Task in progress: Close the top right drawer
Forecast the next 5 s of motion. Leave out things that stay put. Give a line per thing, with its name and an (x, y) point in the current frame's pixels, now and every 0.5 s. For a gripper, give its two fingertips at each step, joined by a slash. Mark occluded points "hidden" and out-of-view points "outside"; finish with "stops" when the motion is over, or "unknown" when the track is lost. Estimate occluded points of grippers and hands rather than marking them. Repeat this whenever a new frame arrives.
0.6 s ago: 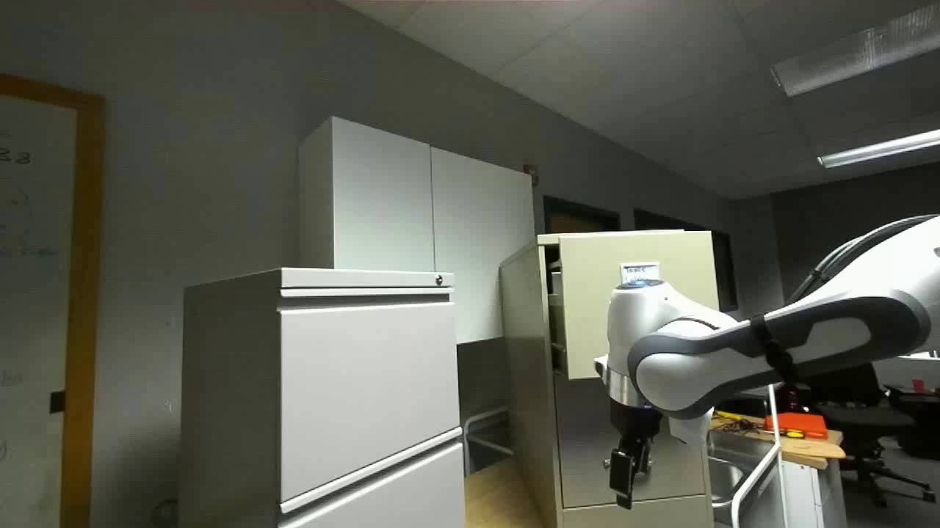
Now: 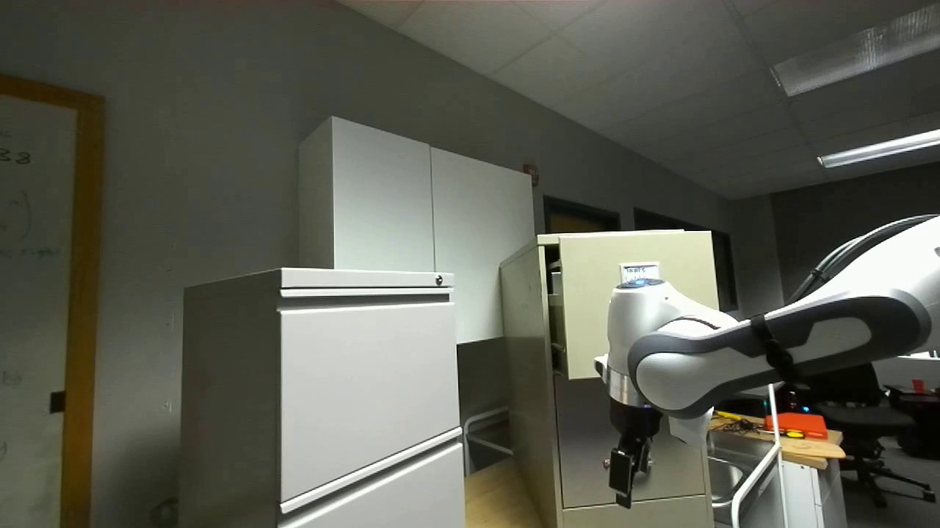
gripper: (642, 472)/(626, 506) (642, 473)/(626, 506) (633, 468)/(619, 499) (609, 430)/(604, 442) (607, 368)/(607, 368) (622, 303)/(622, 304) (610, 287)/(610, 287) (606, 288)/(605, 289) (600, 290)/(600, 290) (594, 291)/(594, 291) (592, 291)/(591, 291)

